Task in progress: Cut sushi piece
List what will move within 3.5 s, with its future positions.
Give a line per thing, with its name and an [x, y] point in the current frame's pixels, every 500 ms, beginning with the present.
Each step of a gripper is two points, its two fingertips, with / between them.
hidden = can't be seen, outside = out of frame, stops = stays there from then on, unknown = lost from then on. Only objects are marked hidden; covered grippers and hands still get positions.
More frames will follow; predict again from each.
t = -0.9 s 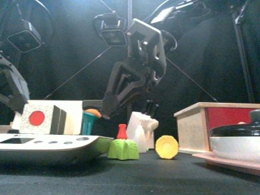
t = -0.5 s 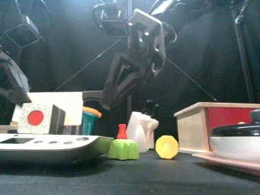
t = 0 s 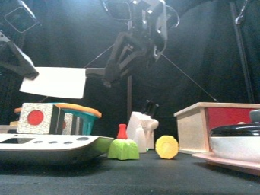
toy cleaver with white blade: [58, 81] [52, 81] [51, 84] [50, 86] [50, 91] [48, 102] [47, 113] [45, 112]
toy sushi roll with red center: [41, 118] [41, 118] [41, 118] [41, 118] [40, 118] [39, 118] [37, 118] [36, 118]
left gripper: [33, 79]/[38, 74] [22, 80]/[28, 76] [21, 84]/[26, 80] [19, 87]/[26, 82] [19, 92]/[25, 87] [17, 102]/[22, 98] [15, 113]/[20, 108] [12, 113]/[17, 108]
right gripper: [108, 86]/[105, 83] [106, 84]/[104, 81] [107, 87]/[104, 84] [107, 89]/[104, 85] [107, 93]/[104, 90] [106, 104]/[103, 101] [106, 115]/[103, 111] [105, 114]/[102, 111]

